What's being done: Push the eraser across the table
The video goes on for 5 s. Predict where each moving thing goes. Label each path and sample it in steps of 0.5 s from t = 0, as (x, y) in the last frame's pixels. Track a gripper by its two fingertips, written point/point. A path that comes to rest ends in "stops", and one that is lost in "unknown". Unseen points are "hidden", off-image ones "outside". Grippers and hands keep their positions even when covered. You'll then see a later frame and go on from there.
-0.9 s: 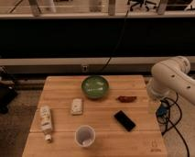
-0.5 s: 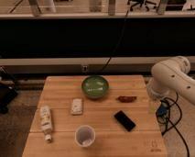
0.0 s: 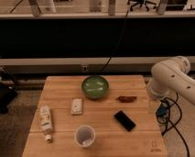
robot's right gripper: (151, 113)/(145, 91) (151, 113)/(145, 91) (146, 117)/(141, 95) (143, 120)/(137, 98) (141, 123)/(134, 101) (139, 124)/(132, 103) (138, 125)/(131, 105) (136, 120)/(132, 111) (136, 117)/(135, 116) (135, 119)/(134, 117) (132, 121)/(131, 119)

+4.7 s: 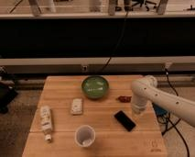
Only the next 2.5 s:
black rectangular eraser: (125, 121) (122, 121) (120, 121) stops
robot's right gripper: (133, 119)/(133, 118) (127, 121)/(127, 120) (121, 121)/(121, 120) stops

